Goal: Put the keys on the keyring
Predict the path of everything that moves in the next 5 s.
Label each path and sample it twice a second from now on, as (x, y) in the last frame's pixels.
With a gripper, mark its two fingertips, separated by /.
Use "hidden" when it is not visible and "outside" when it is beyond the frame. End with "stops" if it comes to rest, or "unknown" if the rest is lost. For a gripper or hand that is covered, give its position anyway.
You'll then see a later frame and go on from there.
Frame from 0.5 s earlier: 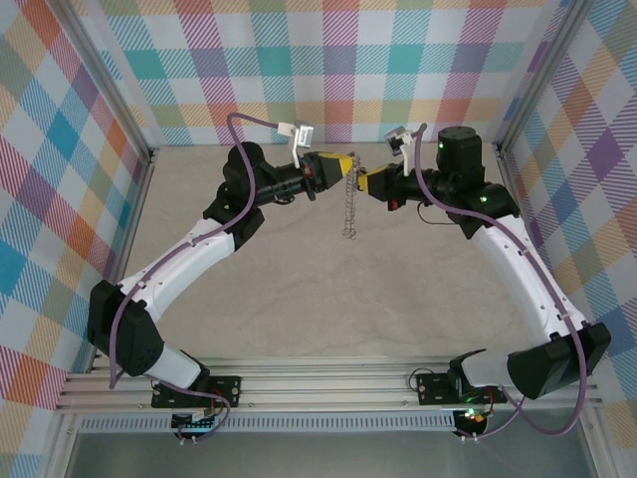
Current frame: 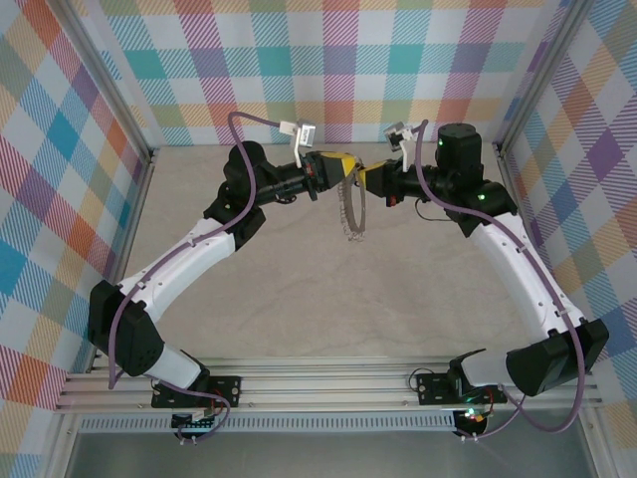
metal keyring holder: (352, 199) (353, 200) (355, 201) (357, 201) (361, 202) (362, 201) (365, 197) (361, 187) (346, 189) (340, 215) (337, 234)
key with black tag: (359, 176) (362, 174) (364, 171) (367, 170) (370, 172) (370, 172) (368, 170) (363, 165) (358, 185) (355, 232) (350, 264)
robot's left gripper: (354, 161)/(354, 161) (355, 163)/(355, 163) (356, 164)/(356, 164) (357, 164)/(357, 164) (358, 165)/(358, 165) (359, 166)/(359, 166) (342, 160)/(361, 170) (313, 158)/(341, 167) (302, 160)/(332, 167) (297, 173)/(325, 178) (294, 183)/(322, 186)
robot's right gripper: (358, 176)/(358, 175) (370, 168)/(370, 168) (369, 169)/(369, 169) (365, 169)/(365, 169) (371, 169)/(371, 169) (374, 169)/(374, 169) (373, 168)/(373, 168) (363, 161)/(363, 161) (356, 179)/(356, 179) (353, 238)/(353, 238) (346, 266)/(353, 267)

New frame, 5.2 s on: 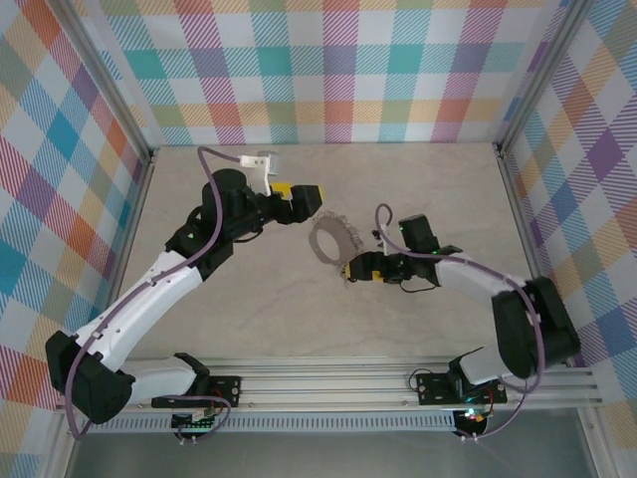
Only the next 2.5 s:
robot's left gripper: (291, 186)/(319, 189) (248, 196)/(285, 198) (197, 227)/(234, 223) (196, 236)/(230, 232) (204, 238)/(236, 236) (204, 237)/(237, 235)
robot's right gripper: (348, 271)/(365, 274) (385, 221)/(414, 227) (436, 217)/(471, 226) (433, 233)/(466, 239) (421, 226)/(453, 226) (420, 226)/(452, 226)

